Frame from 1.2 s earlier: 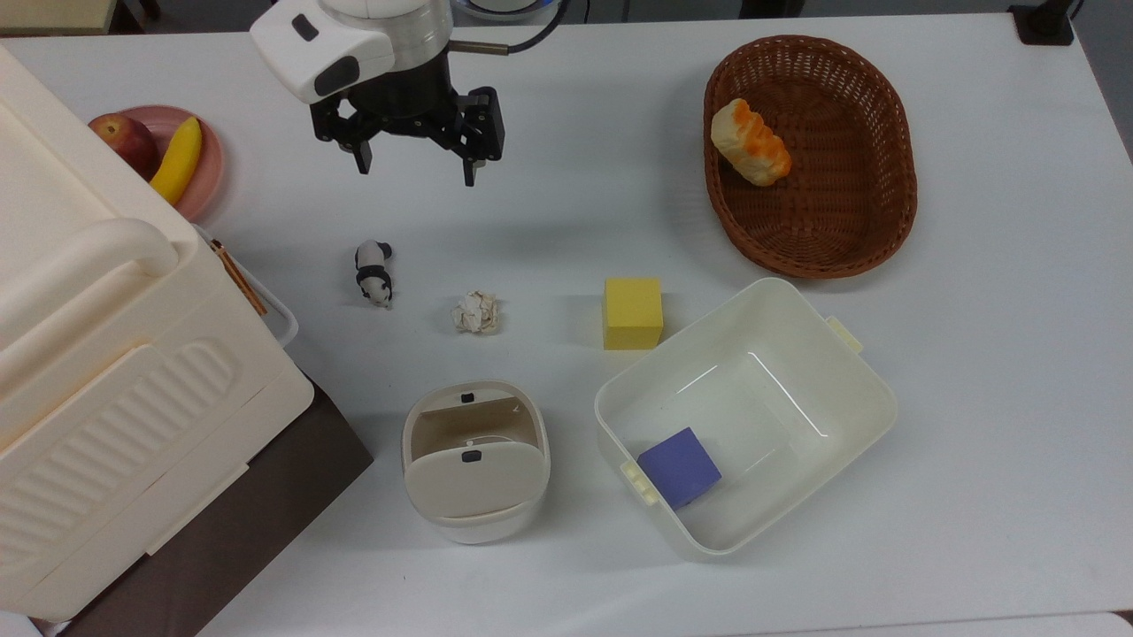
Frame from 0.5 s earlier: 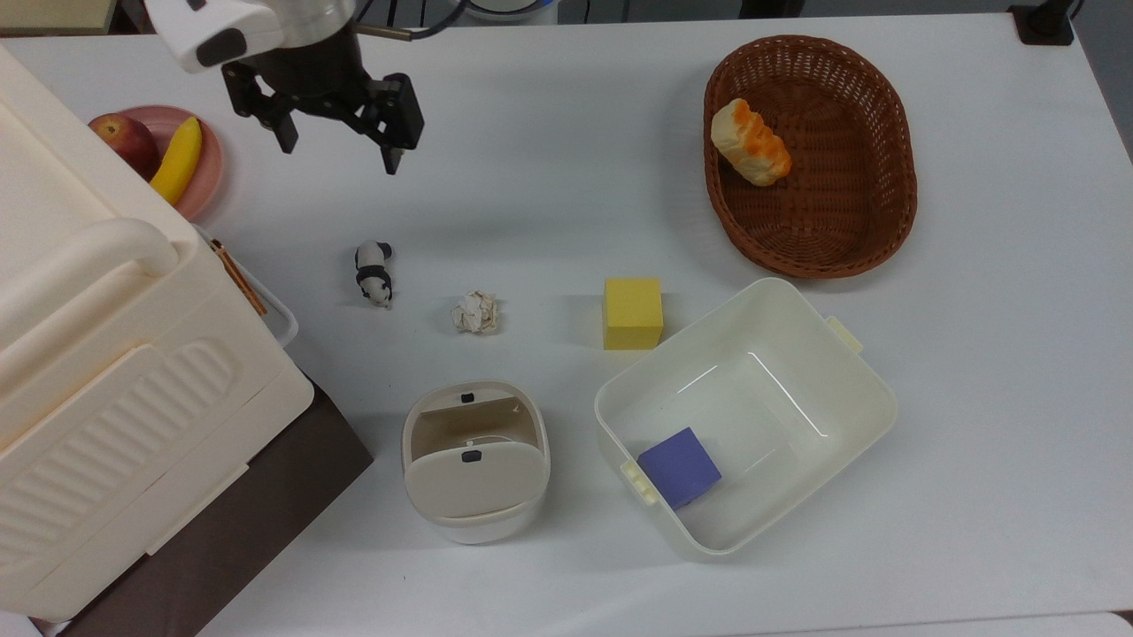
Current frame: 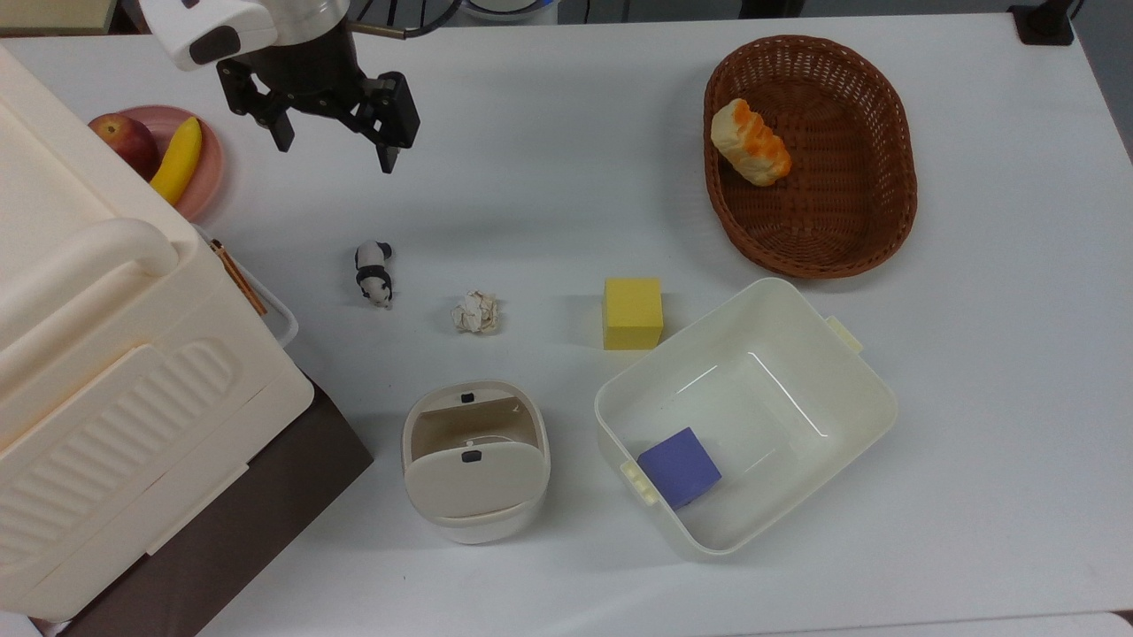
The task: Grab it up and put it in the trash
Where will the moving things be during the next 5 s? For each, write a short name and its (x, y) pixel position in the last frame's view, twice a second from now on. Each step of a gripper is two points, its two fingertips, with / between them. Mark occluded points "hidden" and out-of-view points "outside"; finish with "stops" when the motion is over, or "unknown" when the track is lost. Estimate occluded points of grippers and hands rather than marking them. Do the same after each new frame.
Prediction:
crumpled white paper ball: (476, 313) (476, 313) (476, 313) (476, 313) (476, 313) (476, 313) (475, 314) (449, 300) (431, 343) hidden hidden
gripper: (291, 146)/(384, 165) (299, 151)/(392, 169) (315, 160)/(406, 175) (352, 202)/(441, 213) (428, 268)/(509, 270) (441, 305)/(514, 306) (473, 321)/(507, 320) (422, 306)/(462, 308) (393, 368)/(449, 373) (406, 387)/(509, 400) (407, 369)/(505, 384)

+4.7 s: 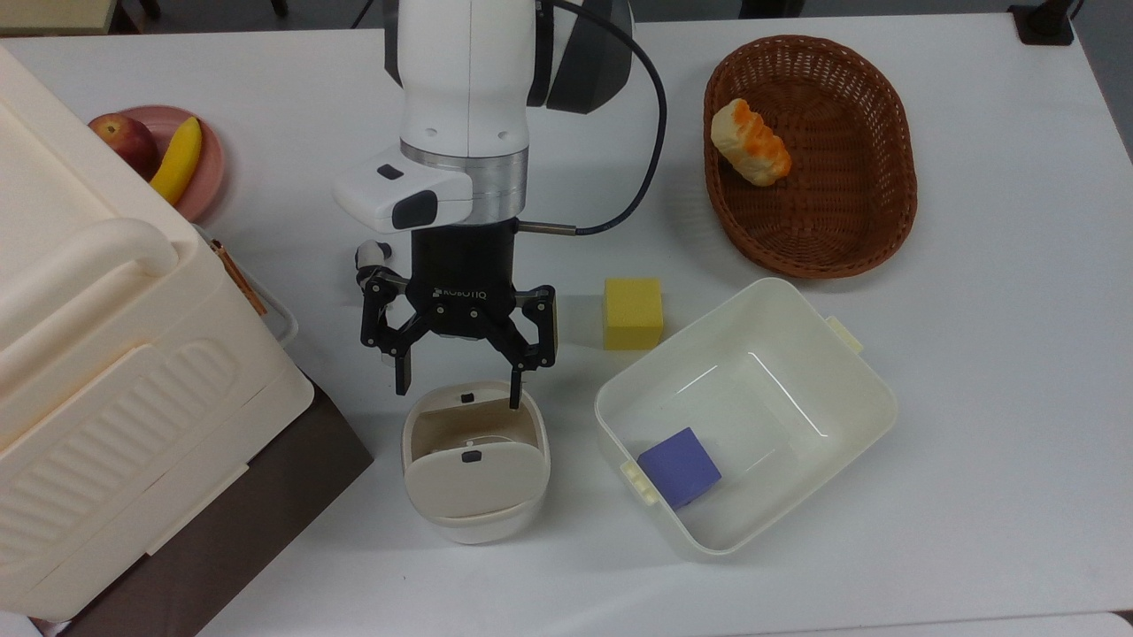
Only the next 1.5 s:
gripper: (408, 388)/(511, 401) (404, 330)/(498, 347) (395, 189)/(488, 209) (406, 164)/(498, 180)

